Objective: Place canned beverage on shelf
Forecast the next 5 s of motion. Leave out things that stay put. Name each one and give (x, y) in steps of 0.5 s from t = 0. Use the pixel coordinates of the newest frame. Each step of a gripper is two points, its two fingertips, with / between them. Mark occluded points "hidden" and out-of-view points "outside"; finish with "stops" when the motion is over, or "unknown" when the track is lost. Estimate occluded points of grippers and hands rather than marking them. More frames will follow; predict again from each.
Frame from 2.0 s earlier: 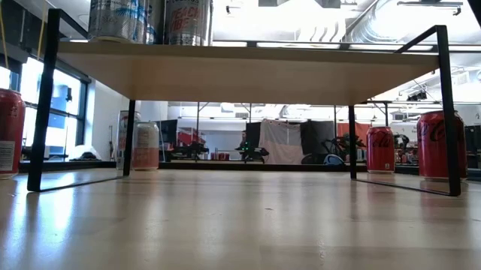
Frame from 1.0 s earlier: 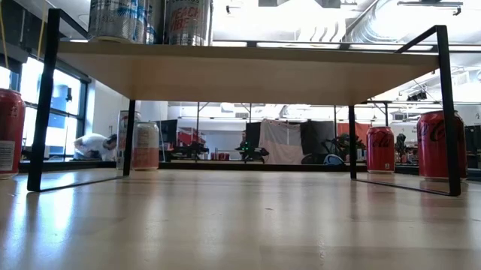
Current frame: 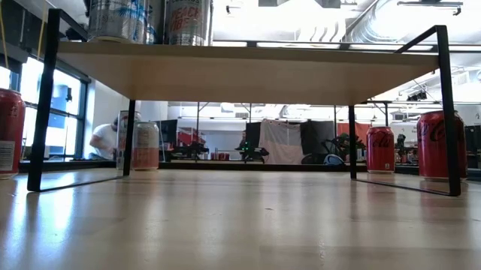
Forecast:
black gripper: (107, 60)/(139, 60) (108, 97)/(141, 94) (105, 99)/(138, 96) (103, 102)/(135, 98) (103, 106)/(133, 102) (119, 104)/(146, 100) (122, 110)/(146, 109) stops

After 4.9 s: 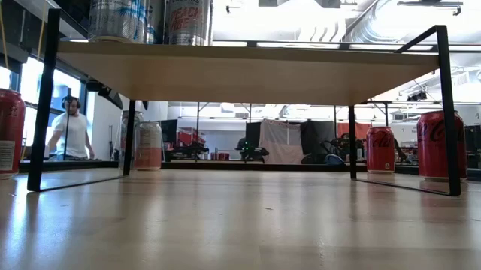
tall slim silver can: (132, 140) (132, 140) (131, 140) (131, 140) (131, 138) (131, 114) (132, 80) hidden (82, 28) (69, 22) hidden
black gripper: (123, 110)/(146, 111) (123, 110)/(147, 112) (122, 111)/(144, 113) (119, 114)/(142, 116) (121, 117)/(142, 119) (121, 113)/(143, 116) (115, 87)/(138, 92) (96, 45)/(124, 50) (65, 14)/(101, 18) (45, 6)/(87, 8) outside

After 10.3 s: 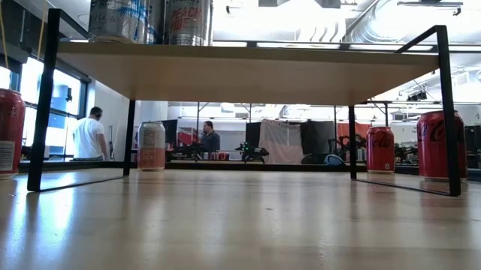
tall slim silver can: hidden hidden hidden hidden hidden hidden hidden hidden hidden (0, 55) (2, 71)

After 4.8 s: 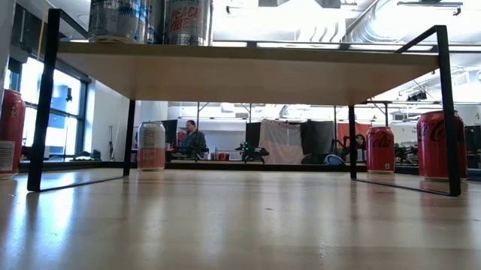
tall slim silver can: (0, 64) (4, 82) (2, 90) (3, 93) (4, 94) (5, 95) (5, 96) (5, 96) (7, 98) (11, 99) (11, 99)
black gripper: outside outside (32, 0)/(126, 13) (18, 0)/(103, 15) (21, 3)/(106, 20) (28, 6)/(116, 26) (33, 7)/(123, 28) (30, 0)/(119, 15) (35, 0)/(127, 14) outside outside

